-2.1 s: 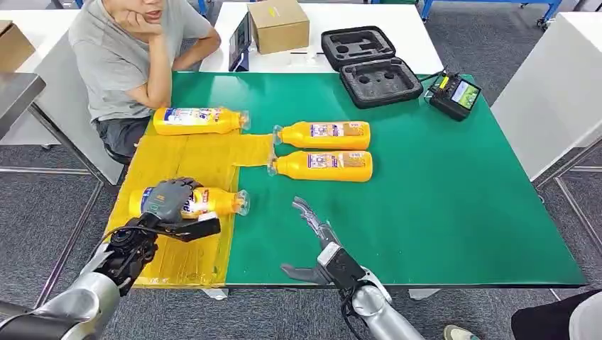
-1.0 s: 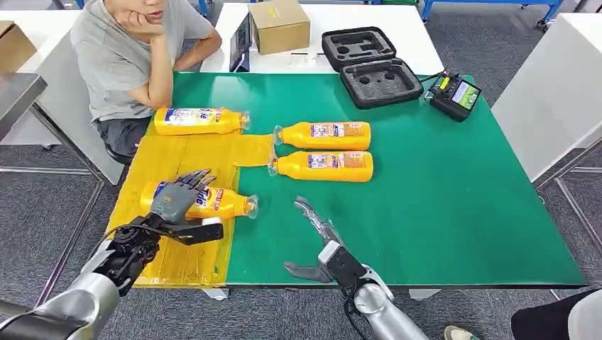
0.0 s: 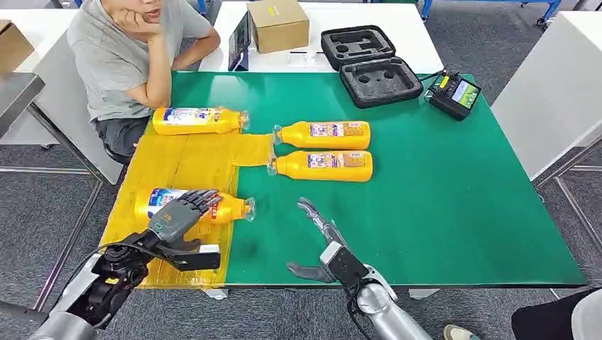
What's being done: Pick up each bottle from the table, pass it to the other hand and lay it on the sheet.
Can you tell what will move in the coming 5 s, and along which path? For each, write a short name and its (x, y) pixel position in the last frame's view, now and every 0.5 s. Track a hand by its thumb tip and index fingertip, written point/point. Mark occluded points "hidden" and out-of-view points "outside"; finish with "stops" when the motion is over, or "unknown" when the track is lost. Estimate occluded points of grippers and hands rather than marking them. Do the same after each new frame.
orange detergent bottle: (193, 206) (195, 204) (196, 203) (195, 202) (192, 193) (185, 162) (182, 149) stops
orange detergent bottle: (323, 165) (323, 165) (323, 165) (323, 165) (323, 165) (323, 165) (326, 205) (327, 231) stops
orange detergent bottle: (324, 134) (324, 134) (324, 134) (324, 134) (324, 134) (324, 134) (324, 134) (322, 151) (320, 179) stops
left robot hand: (200, 243)/(222, 198) (215, 243)/(222, 192) (227, 235)/(215, 183) (235, 225)/(196, 184) (249, 235)/(217, 209) (265, 238)/(233, 211) (280, 251)/(250, 224) (289, 259)/(259, 223) (295, 258)/(263, 209) (287, 247)/(250, 200) (275, 232)/(237, 195)
right robot hand: (287, 266)/(297, 203) (288, 257)/(305, 193) (293, 252)/(310, 189) (317, 244)/(331, 187) (334, 243)/(368, 200) (335, 246)/(375, 203) (335, 249)/(378, 205) (331, 249)/(375, 202) (325, 247)/(371, 196) (316, 253)/(357, 199) (324, 265)/(341, 212)
human hand on the left: (140, 20)/(132, 11) (139, 19)/(130, 10) (138, 22)/(129, 13) (157, 74)/(155, 71) (196, 180)/(198, 193) (258, 167)/(255, 181) (281, 198)/(280, 212) (284, 211)/(282, 226) (290, 192)/(284, 209) (282, 205)/(273, 228) (273, 214)/(264, 240)

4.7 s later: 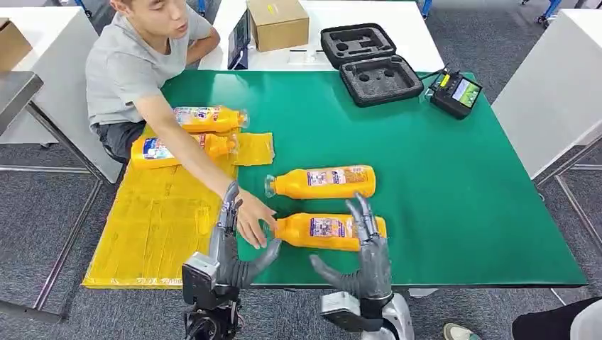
orange detergent bottle: (328, 231) (328, 236) (327, 236) (326, 236) (325, 236) (325, 235) (324, 233) (323, 229) (322, 225) (312, 225) (313, 223)
left robot hand: (279, 239)/(240, 198) (272, 227)/(235, 193) (274, 231)/(237, 194) (276, 235)/(239, 194) (278, 237)/(242, 194) (282, 236)/(245, 193) (285, 235)/(248, 192) (287, 235)/(251, 192) (289, 237)/(253, 193) (278, 222)/(234, 178) (251, 210)/(205, 180)
right robot hand: (312, 257)/(348, 202) (331, 270)/(337, 218) (339, 270)/(342, 218) (347, 270)/(348, 219) (353, 268)/(352, 217) (354, 259)/(353, 208) (350, 255)/(350, 204) (346, 251)/(350, 201) (344, 247)/(348, 208) (340, 250)/(340, 210) (338, 253)/(341, 213)
human hand on the left: (276, 219)/(266, 245) (271, 211)/(262, 236) (230, 140)/(221, 154) (189, 69)/(180, 73) (156, 13)/(147, 9) (156, 18)/(146, 14) (156, 17)/(146, 12) (156, 17)/(146, 12) (156, 17)/(146, 12) (150, 19)/(140, 13) (147, 21)/(137, 15)

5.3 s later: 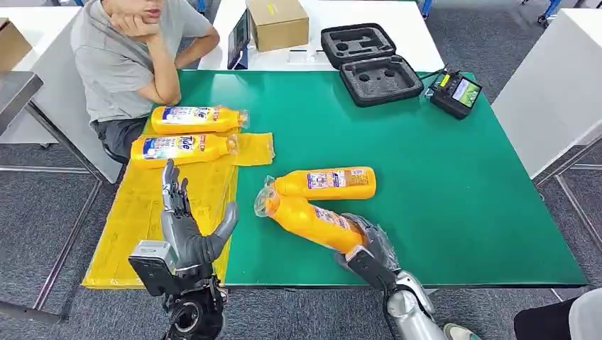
orange detergent bottle: (314, 222) (321, 213) (312, 208) (301, 207) (292, 205) (287, 203) (284, 202) (282, 201) (275, 195) (268, 187) (239, 179)
left robot hand: (233, 203)/(185, 180) (271, 231)/(243, 203) (298, 244)/(276, 213) (303, 241)/(277, 208) (306, 235)/(270, 201) (308, 229)/(267, 195) (310, 227)/(268, 195) (312, 225)/(269, 195) (304, 217)/(260, 191) (295, 208)/(250, 186) (255, 200)/(219, 167)
right robot hand: (337, 255)/(341, 215) (338, 250)/(349, 206) (329, 243)/(341, 200) (319, 243)/(330, 200) (310, 243)/(320, 199) (304, 242)/(312, 198) (298, 241)/(308, 198) (292, 240)/(303, 197) (285, 245)/(300, 195) (278, 252)/(296, 193) (283, 262)/(299, 204)

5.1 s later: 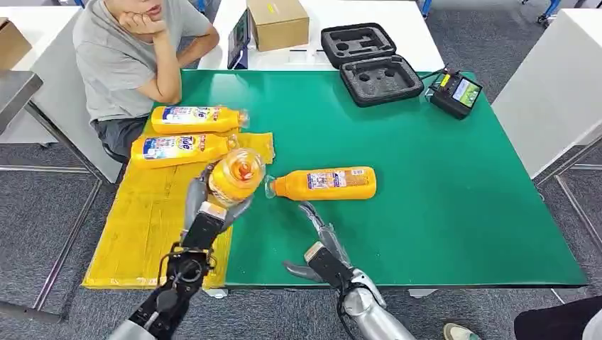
orange detergent bottle: (234, 178) (221, 179) (156, 171) (131, 175) (146, 188) (173, 200) (184, 203) (187, 202) (188, 202) (189, 195) (189, 194)
left robot hand: (249, 199)/(214, 164) (223, 203)/(214, 161) (155, 192)/(165, 152) (129, 192)/(139, 157) (143, 202)/(154, 170) (170, 214)/(184, 182) (183, 218)/(196, 185) (187, 217)/(202, 181) (191, 216)/(208, 176) (191, 214)/(205, 173) (195, 219)/(206, 177)
right robot hand: (284, 264)/(299, 206) (282, 267)/(296, 209) (275, 268)/(288, 208) (275, 265)/(287, 206) (275, 265)/(288, 205) (275, 266)/(287, 206) (275, 265)/(288, 206) (277, 268)/(290, 210) (278, 271)/(291, 213) stops

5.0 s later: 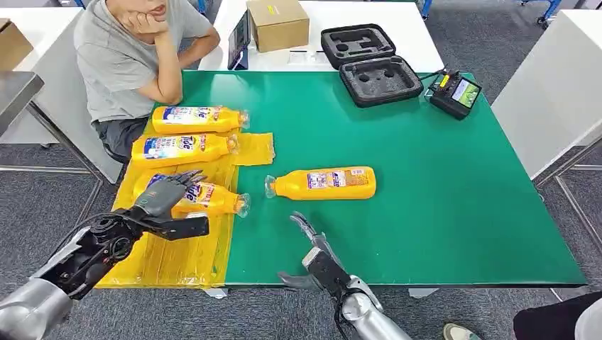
orange detergent bottle: (189, 194) (189, 194) (189, 194) (189, 194) (189, 194) (189, 194) (189, 194) (186, 190) (182, 183) (179, 178) (179, 178)
orange detergent bottle: (323, 183) (323, 183) (323, 183) (323, 183) (323, 183) (323, 183) (323, 183) (323, 184) (323, 184) (326, 189) (331, 195)
left robot hand: (195, 219)/(206, 177) (203, 215)/(213, 167) (222, 230)/(209, 168) (261, 240)/(241, 170) (279, 241)/(258, 168) (285, 238)/(266, 165) (291, 238)/(273, 165) (294, 239)/(275, 167) (294, 237)/(277, 167) (295, 233)/(277, 164) (297, 228)/(279, 158)
right robot hand: (278, 274)/(290, 217) (287, 265)/(299, 206) (335, 222)/(335, 171) (359, 200)/(363, 153) (358, 198)/(362, 153) (350, 199)/(348, 155) (347, 199)/(341, 156) (344, 200)/(342, 160) (343, 201)/(342, 163) (342, 204)/(343, 166) (343, 207)/(344, 169)
human hand on the left: (150, 20)/(141, 14) (150, 20)/(141, 14) (150, 20)/(141, 14) (149, 20)/(140, 14) (149, 20)/(139, 14) (152, 50)/(145, 52) (163, 126)/(157, 143) (194, 174)/(183, 196) (245, 177)/(237, 196) (279, 180)/(274, 200) (259, 114)/(258, 133)
human hand on the right: outside outside outside outside outside outside outside outside outside (596, 93)/(565, 78) (590, 105)/(559, 91)

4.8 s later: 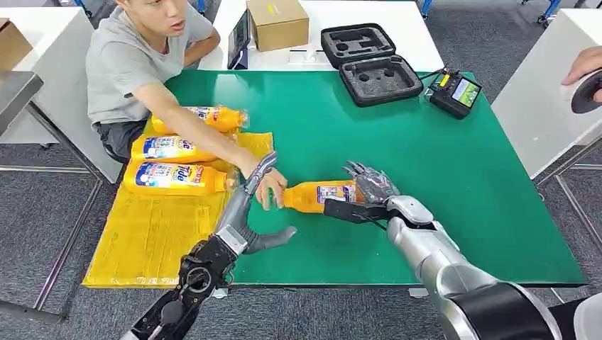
orange detergent bottle: (330, 195) (331, 193) (331, 193) (332, 194) (334, 196) (336, 194) (338, 183) (333, 183) (314, 187) (299, 192) (286, 193)
white and black handheld controller: (585, 91) (581, 108) (578, 114) (576, 115) (578, 102) (591, 78) (598, 66) hidden hidden hidden hidden
left robot hand: (295, 229)/(277, 159) (300, 227)/(282, 157) (302, 228)/(285, 157) (302, 228)/(285, 157) (302, 228)/(285, 157) (298, 224)/(277, 155) (279, 206)/(245, 149) (276, 205)/(243, 153) (286, 219)/(257, 174) (293, 227)/(266, 187) (292, 222)/(261, 179)
right robot hand: (342, 207)/(343, 168) (343, 207)/(344, 170) (345, 208)/(345, 173) (347, 210)/(345, 177) (351, 213)/(347, 180) (355, 215)/(352, 180) (350, 209)/(357, 177) (344, 211)/(351, 178) (325, 219)/(333, 183) (311, 225)/(320, 187) (301, 232)/(309, 190)
human hand on the left: (285, 183)/(280, 207) (221, 9)/(225, 23) (162, 12)/(149, 4) (153, 17)/(143, 11) (153, 21)/(144, 16) (151, 22)/(142, 17) (147, 23)/(137, 18) stops
human hand on the right: (594, 98)/(563, 84) (583, 116)/(554, 103) (575, 123)/(552, 110) (572, 122)/(550, 111) (580, 102)/(554, 101) (599, 75)/(572, 83) (600, 75)/(583, 71) outside outside outside outside

